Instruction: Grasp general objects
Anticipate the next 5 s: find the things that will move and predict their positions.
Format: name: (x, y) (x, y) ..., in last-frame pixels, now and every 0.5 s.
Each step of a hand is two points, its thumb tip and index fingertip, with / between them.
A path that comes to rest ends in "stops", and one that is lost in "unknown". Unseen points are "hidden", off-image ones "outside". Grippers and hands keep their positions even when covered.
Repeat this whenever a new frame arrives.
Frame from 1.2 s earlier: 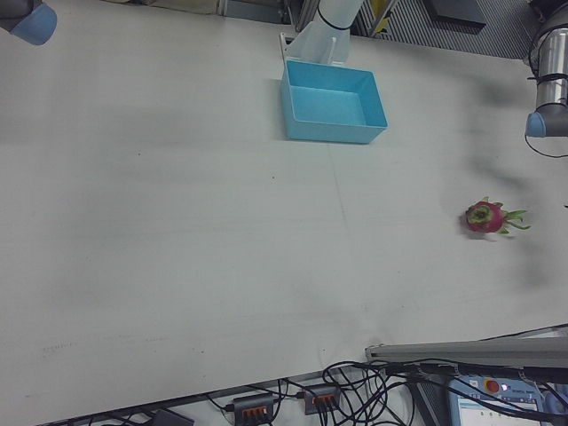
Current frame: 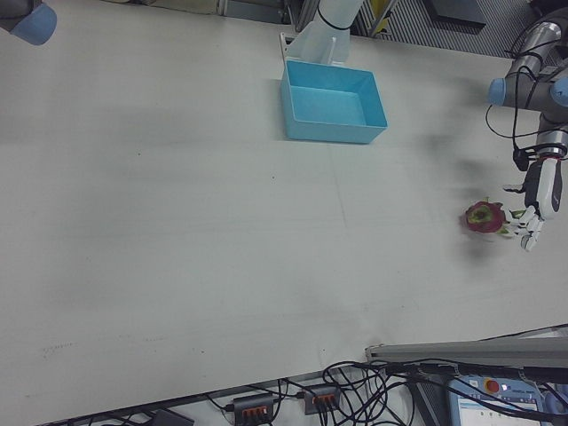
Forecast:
pink dragon fruit: (489, 217) (489, 217) (489, 217) (488, 217) (488, 217) (488, 213) (488, 208) (485, 202) (439, 158) (394, 112) (349, 58)
white five-fingered robot hand: (504, 187)/(527, 249) (501, 194)/(521, 255) (497, 198)/(515, 258) (493, 198)/(509, 258) (489, 198)/(504, 256) (487, 195)/(494, 240) (484, 193)/(484, 223) (480, 189)/(472, 205) (433, 143)/(421, 152) (387, 96)/(372, 98) (350, 39)/(333, 33)

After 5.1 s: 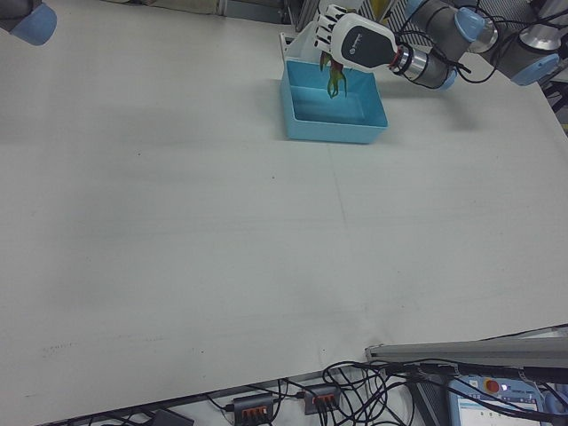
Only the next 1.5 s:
pink dragon fruit: (340, 47) (344, 52) (340, 65) (323, 92)
white five-fingered robot hand: (343, 28)/(325, 20) (346, 30)/(325, 22) (350, 39)/(330, 31) (354, 61)/(341, 51)

